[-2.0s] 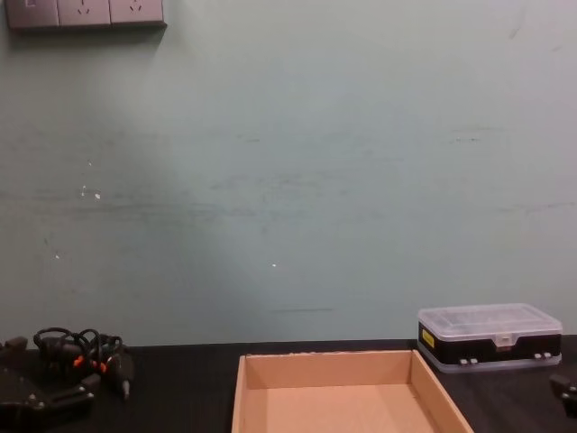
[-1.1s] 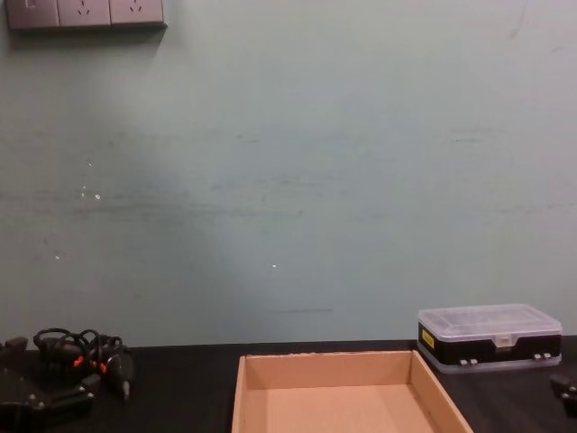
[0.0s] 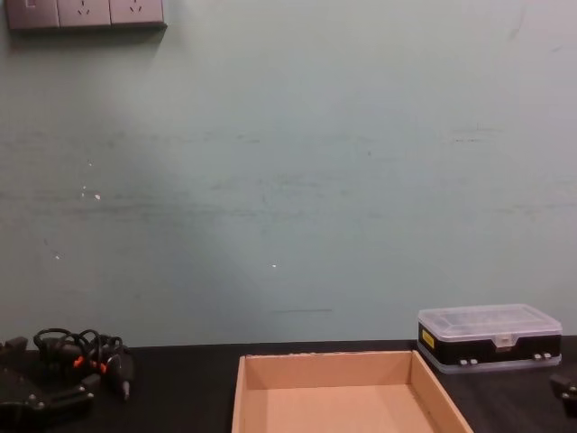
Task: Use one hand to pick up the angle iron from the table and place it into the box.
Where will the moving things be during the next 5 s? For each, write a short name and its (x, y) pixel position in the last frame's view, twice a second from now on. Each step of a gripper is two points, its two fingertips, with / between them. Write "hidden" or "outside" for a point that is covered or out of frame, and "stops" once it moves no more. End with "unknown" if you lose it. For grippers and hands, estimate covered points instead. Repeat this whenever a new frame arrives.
robot's right gripper: (559, 386)/outside (559, 386)/outside (559, 386)/outside (564, 386)/outside (566, 359)/outside outside outside outside outside outside outside

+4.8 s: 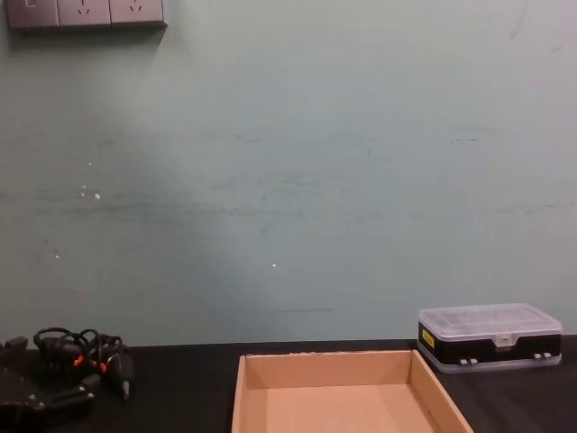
silver angle bracket: hidden hidden (542, 406) (475, 375) (425, 371) (408, 405) (403, 422) stops
robot's right gripper: outside outside (513, 425)/(536, 398) (443, 348)/(465, 325) (397, 377)/(417, 355) (384, 403)/(402, 381) (375, 408)/(407, 370) (399, 366)/(440, 317) (433, 418)/(447, 339) outside outside

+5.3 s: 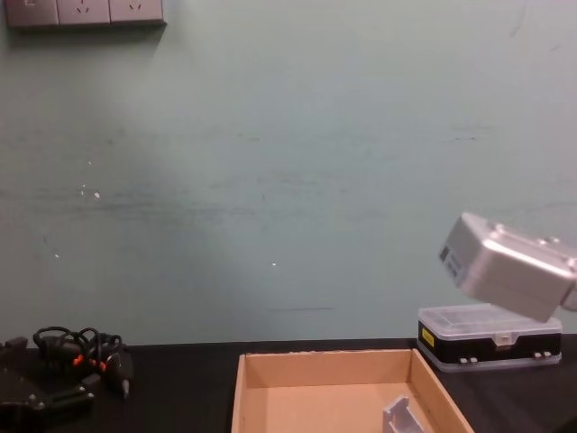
silver angle bracket: hidden hidden hidden hidden (402, 419) (404, 397) (408, 362) (412, 327) (390, 346) (369, 366) (347, 385)
robot's right gripper: outside outside outside outside outside (427, 312)/(430, 306) (430, 286)/(434, 282) (408, 323)/(412, 320) (391, 348)/(395, 345) (382, 361)/(390, 355) (384, 347)/(410, 325)

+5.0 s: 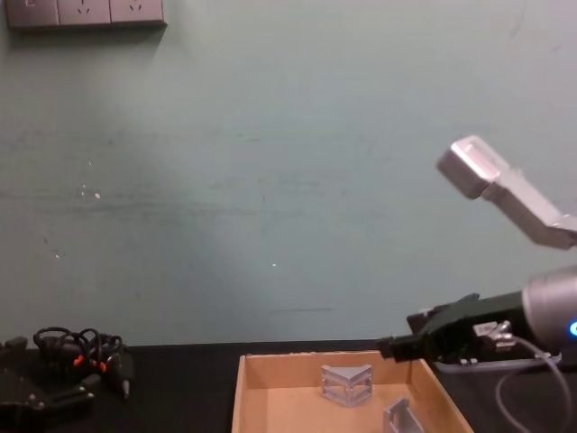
robot's right gripper: (384, 347)/(410, 325) (378, 349)/(415, 303) (350, 396)/(396, 341) outside/(348, 402) outside outside outside outside outside outside outside

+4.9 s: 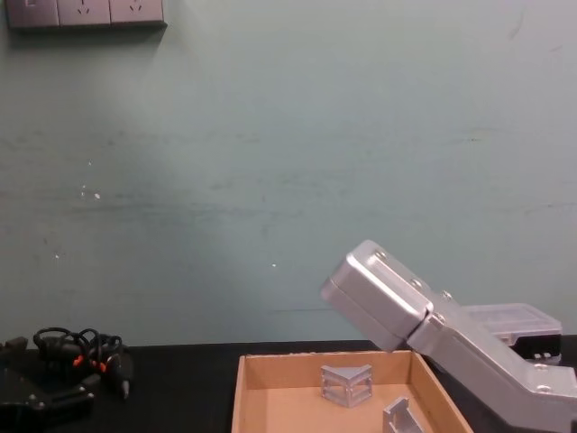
silver angle bracket: hidden hidden (309, 371) (325, 352) (323, 402) (324, 422) (338, 427) stops
robot's right gripper: outside outside (324, 323)/(329, 318) (326, 321)/(331, 316) (320, 380)/(324, 375) (321, 398)/(325, 394) (316, 393)/(334, 373) (339, 365)/(383, 325) (424, 357)/(482, 318) (444, 363)/(503, 325) (441, 363)/(501, 324)

